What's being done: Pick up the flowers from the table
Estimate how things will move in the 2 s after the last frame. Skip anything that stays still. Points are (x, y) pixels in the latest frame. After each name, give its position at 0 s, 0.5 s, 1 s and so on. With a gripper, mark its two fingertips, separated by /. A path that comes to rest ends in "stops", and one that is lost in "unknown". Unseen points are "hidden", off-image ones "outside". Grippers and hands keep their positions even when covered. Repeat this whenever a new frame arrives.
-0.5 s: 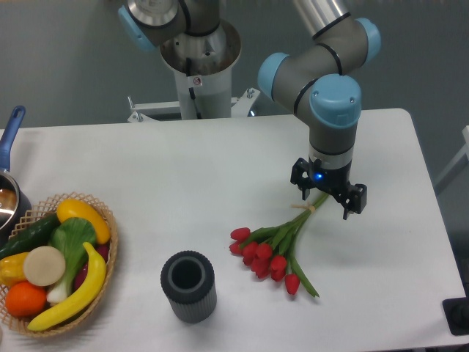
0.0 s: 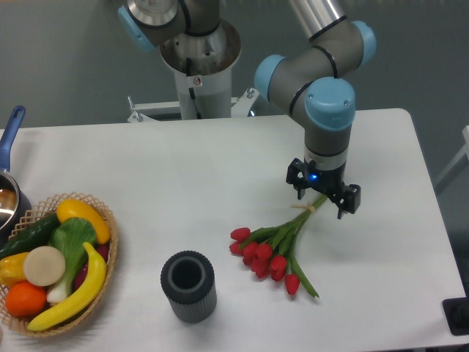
bunch of red tulips: (282, 241) (282, 241) (282, 241) (283, 243) (293, 240)
gripper: (341, 215)/(304, 197) (319, 216)/(285, 199) (307, 231)/(276, 212) (295, 241)/(281, 234) (294, 233)/(293, 233)

